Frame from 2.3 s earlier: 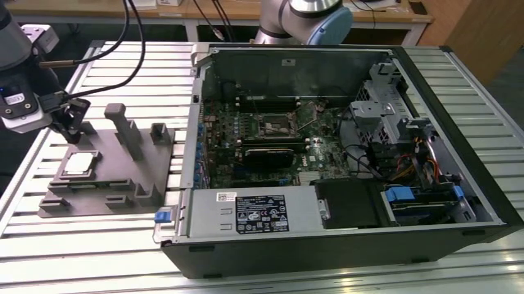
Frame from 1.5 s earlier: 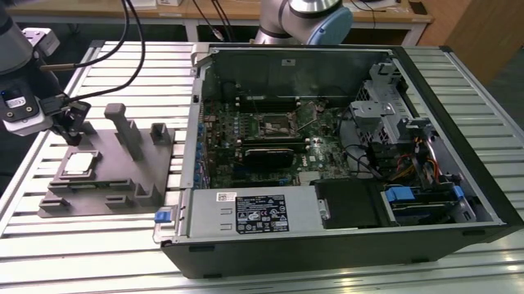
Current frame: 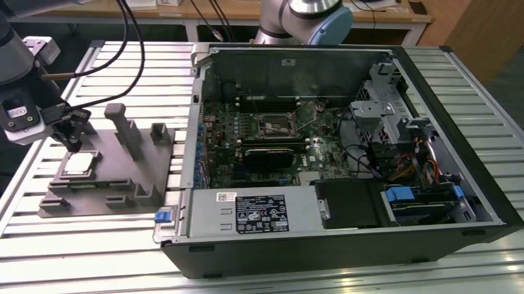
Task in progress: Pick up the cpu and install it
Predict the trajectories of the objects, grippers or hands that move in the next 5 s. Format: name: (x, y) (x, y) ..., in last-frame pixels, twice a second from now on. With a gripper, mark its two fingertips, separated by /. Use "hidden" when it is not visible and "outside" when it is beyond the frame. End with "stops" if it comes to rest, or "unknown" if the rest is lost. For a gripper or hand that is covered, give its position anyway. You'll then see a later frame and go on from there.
gripper: (86, 157)/(85, 157) (85, 160)/(85, 160) (86, 163)/(86, 163) (87, 166)/(87, 166) stops

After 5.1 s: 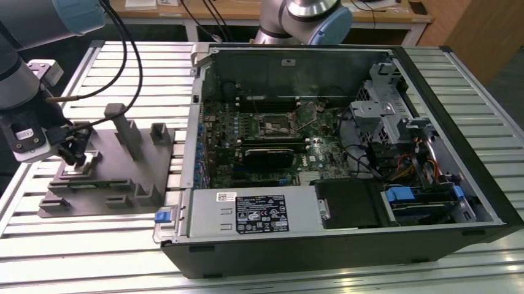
gripper: (91, 169)/(84, 169) (95, 169)/(80, 169) (99, 168)/(75, 168) (102, 167)/(69, 168) (103, 168)/(70, 168) (104, 169)/(71, 171) (105, 170)/(72, 172) stops

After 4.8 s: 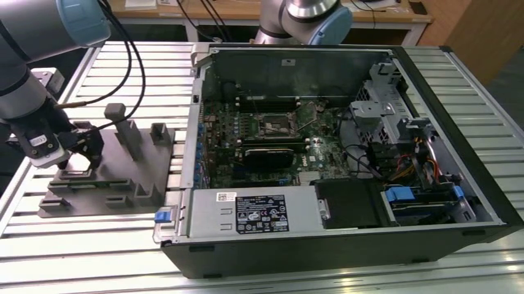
silver square CPU: (79, 163) (79, 163) (79, 163) (79, 163) (78, 162) (77, 160) (76, 158) (74, 156) (71, 154) (69, 151) (66, 148)
gripper: (105, 170)/(75, 173) (104, 170)/(75, 173) (104, 170)/(75, 172) (103, 171)/(78, 173) (101, 171)/(79, 172) (100, 168)/(77, 170) (98, 167)/(75, 168) (97, 165)/(73, 167) (95, 163)/(71, 164) (93, 160)/(69, 162) (91, 157)/(67, 159)

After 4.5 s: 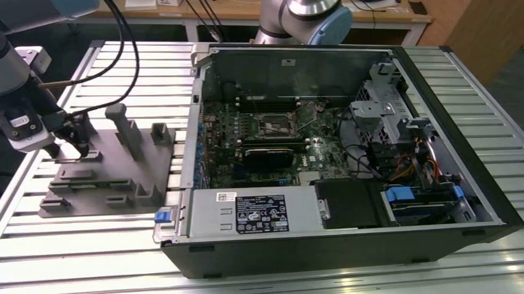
silver square CPU: (69, 151) (66, 148) (64, 145) (61, 142) (58, 138) (55, 134) (52, 130) (48, 126) (44, 122) (40, 118) (37, 114)
gripper: (93, 160)/(69, 162) (91, 157)/(67, 159) (89, 155)/(64, 157) (86, 152)/(62, 154) (84, 148)/(59, 150) (81, 145)/(55, 147) (78, 141)/(52, 143) (75, 138)/(49, 140) (72, 134)/(45, 136) (70, 130)/(42, 132) (67, 127)/(39, 129)

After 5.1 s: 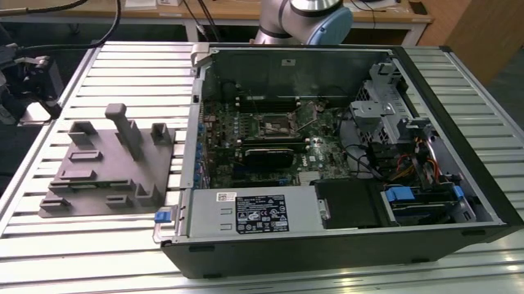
silver square CPU: (36, 113) (34, 109) (29, 105) (25, 100) (21, 96) (17, 91) (13, 86) (9, 81) (5, 76) (1, 72) (1, 71)
gripper: (66, 126)/(38, 128) (63, 122)/(35, 124) (60, 119)/(31, 121) (57, 115)/(28, 117) (54, 111)/(24, 113) (51, 106)/(20, 108) (47, 102)/(16, 104) (43, 97)/(12, 99) (40, 93)/(7, 95) (37, 89)/(4, 91) (37, 89)/(4, 91)

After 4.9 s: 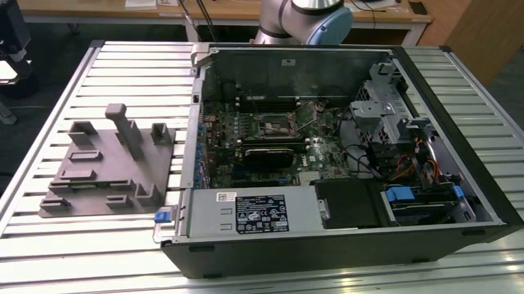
silver square CPU: (1, 71) (3, 71) (7, 71) (13, 71) (19, 71) (24, 71) (30, 71) (36, 71) (42, 71) (49, 71) (57, 71)
gripper: (37, 89)/(4, 91) (38, 89)/(5, 91) (43, 89)/(10, 91) (48, 89)/(15, 90) (53, 88)/(21, 90) (58, 88)/(26, 90) (64, 88)/(32, 90) (70, 88)/(37, 90) (76, 88)/(43, 90) (82, 88)/(50, 89) (88, 87)/(56, 89)

